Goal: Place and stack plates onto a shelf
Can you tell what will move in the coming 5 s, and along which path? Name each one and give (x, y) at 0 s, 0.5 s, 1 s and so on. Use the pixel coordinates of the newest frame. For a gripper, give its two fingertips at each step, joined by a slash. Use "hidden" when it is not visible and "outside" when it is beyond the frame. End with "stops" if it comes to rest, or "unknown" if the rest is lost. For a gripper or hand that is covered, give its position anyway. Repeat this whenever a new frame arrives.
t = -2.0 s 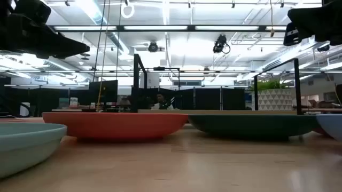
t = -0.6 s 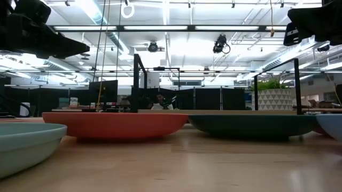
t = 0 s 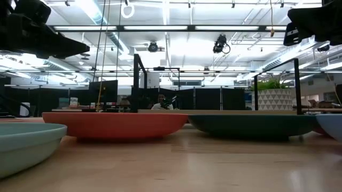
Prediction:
dark green plate: (253, 126) (253, 126) (253, 126) (253, 126) (253, 126) (253, 126) (253, 126) (254, 126) (253, 116) (248, 84) (244, 78)
robot's left gripper: (89, 50)/(86, 48) (89, 50)/(87, 44) (90, 47)/(88, 39) (65, 6)/outside (81, 9)/(73, 1) (81, 4)/outside (89, 23)/(88, 17) (90, 24)/(89, 18) (90, 25)/(89, 19) (90, 25)/(89, 18) (90, 27)/(89, 20)
robot's right gripper: (290, 12)/(289, 13) (289, 11)/(289, 12) outside (263, 20)/(263, 20) (238, 59)/(235, 60) (226, 80)/(223, 83) (234, 101)/(230, 102) (266, 134)/(261, 131) (272, 116)/(272, 116) (264, 48)/(264, 49) (255, 74)/(254, 74)

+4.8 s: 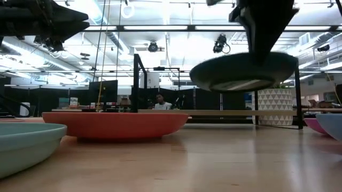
dark green plate: (244, 72) (243, 86) (244, 97) (245, 102) stops
red plate: (116, 125) (116, 125) (116, 125) (116, 125) (116, 125) (116, 125) (116, 125) (122, 125) (129, 125) (141, 115) (158, 84)
robot's right gripper: (257, 69)/(257, 69) (253, 86)/(252, 86) (248, 101)/(248, 101) (249, 103)/(249, 102) (219, 77)/(215, 76) (201, 109)/(186, 99) (180, 135)/(169, 123) (179, 134)/(175, 130) (184, 131)/(180, 128) (187, 126)/(187, 125) (194, 81)/(193, 81)

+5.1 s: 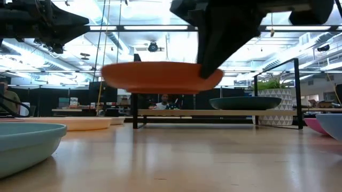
red plate: (162, 77) (191, 67) (212, 66) (235, 81) (243, 96) (245, 98) stops
robot's left gripper: (90, 29)/(89, 23) (90, 29)/(89, 23) (90, 29)/(89, 23) (90, 29)/(89, 23) (90, 30)/(89, 23) (90, 30)/(89, 23) (90, 30)/(89, 23) (90, 29)/(89, 23) (92, 15)/(89, 8) (84, 51)/(79, 44) (87, 75)/(86, 73)
robot's right gripper: (204, 78)/(203, 78) (223, 61)/(222, 61) (236, 64)/(235, 64) (247, 80)/(247, 80) (251, 96)/(251, 96) (248, 98)/(247, 97) (238, 85)/(236, 85) (220, 79)/(219, 78) (203, 67)/(201, 66) (209, 60)/(208, 60) (220, 52)/(217, 52)

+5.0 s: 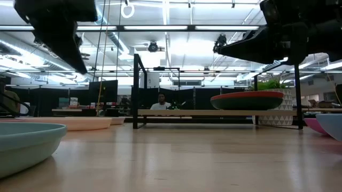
peach plate: (66, 124) (66, 124) (66, 124) (65, 123) (71, 106) (109, 79) (154, 59) (176, 55) (175, 80) (173, 98) (175, 103)
robot's left gripper: (87, 75)/(86, 73) (83, 108)/(84, 111) (76, 122)/(77, 127) (72, 131)/(72, 131) (80, 102)/(80, 102) (107, 40)/(107, 39) (163, 23)/(163, 23) (185, 35)/(185, 34) (186, 76)/(186, 76) (177, 101)/(177, 101) (174, 104)/(174, 104)
robot's right gripper: (220, 52)/(217, 52) (220, 56)/(218, 55) (221, 56)/(218, 55) (221, 56)/(218, 55) (221, 57)/(218, 56) (221, 58)/(218, 57) (221, 60)/(219, 60) (225, 66)/(222, 66) (232, 62)/(227, 62) stops

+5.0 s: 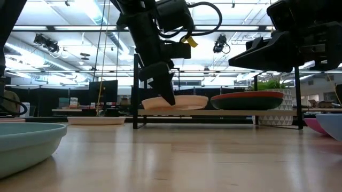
beige plate: (96, 121) (96, 121) (96, 121) (96, 121) (96, 121) (96, 121) (96, 121) (96, 121) (96, 121) (96, 116) (100, 101)
robot's left gripper: (174, 104)/(174, 104) (175, 99)/(175, 101) (188, 46)/(189, 45) outside (156, 25)/(157, 23) (125, 61)/(127, 61) (103, 89)/(105, 89) (94, 110)/(98, 110) (95, 118)/(99, 121) (94, 124)/(95, 124) (106, 107)/(107, 107)

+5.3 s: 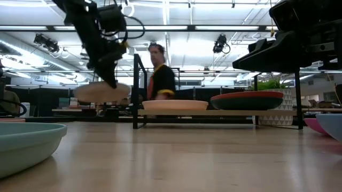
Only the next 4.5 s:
beige plate: (102, 92) (124, 68) (144, 56) (161, 61) (177, 66) (178, 81) (174, 92) (174, 94) (173, 97) (173, 99)
robot's left gripper: (115, 87)/(115, 87) (133, 56)/(133, 56) (155, 47)/(155, 47) (179, 49)/(179, 49) (187, 58)/(187, 58) (189, 76)/(189, 76) (186, 89)/(186, 89) (185, 97)/(185, 97) (186, 92)/(189, 93) (185, 96)/(188, 99)

